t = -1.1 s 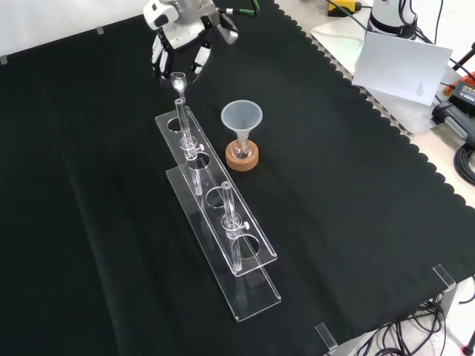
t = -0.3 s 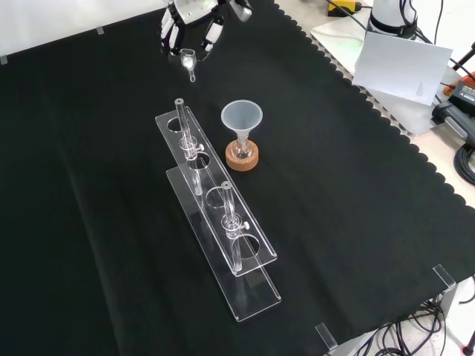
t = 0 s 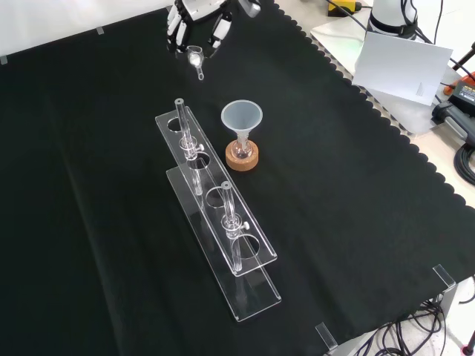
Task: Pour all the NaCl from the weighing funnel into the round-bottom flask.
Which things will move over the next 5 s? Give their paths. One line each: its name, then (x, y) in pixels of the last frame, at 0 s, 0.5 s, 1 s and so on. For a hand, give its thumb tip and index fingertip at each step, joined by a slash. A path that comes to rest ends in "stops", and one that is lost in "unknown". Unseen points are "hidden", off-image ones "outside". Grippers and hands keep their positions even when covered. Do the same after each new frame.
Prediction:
glass weighing funnel: (196, 60) (210, 64) (220, 70) (224, 73) (227, 77) (229, 80) (229, 82) (229, 82) (230, 79) (230, 76) (230, 81)
five-fingered robot hand: (208, 56)/(182, 58) (221, 59)/(195, 62) (231, 63)/(204, 68) (236, 65)/(209, 71) (237, 69)/(210, 76) (238, 72)/(212, 80) (238, 72)/(212, 81) (237, 71)/(211, 81) (236, 67)/(211, 77) (236, 62)/(211, 72) (235, 67)/(210, 78)

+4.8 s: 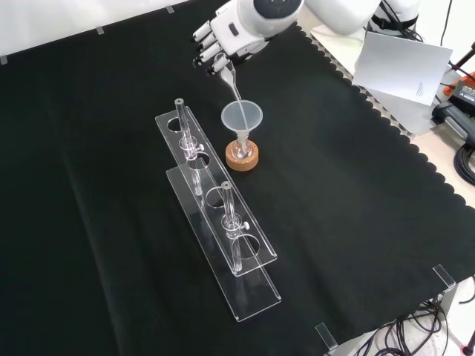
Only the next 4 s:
glass weighing funnel: (229, 76) (231, 86) (231, 87) (235, 93) (235, 92) (234, 89) (227, 84) (231, 85) (226, 79)
five-fingered robot hand: (234, 63)/(209, 73) (235, 71)/(212, 83) (235, 73)/(212, 85) (237, 79)/(216, 91) (236, 78)/(216, 91) (235, 76)/(216, 90) (228, 72)/(210, 86) (232, 70)/(212, 82) (231, 65)/(206, 75)

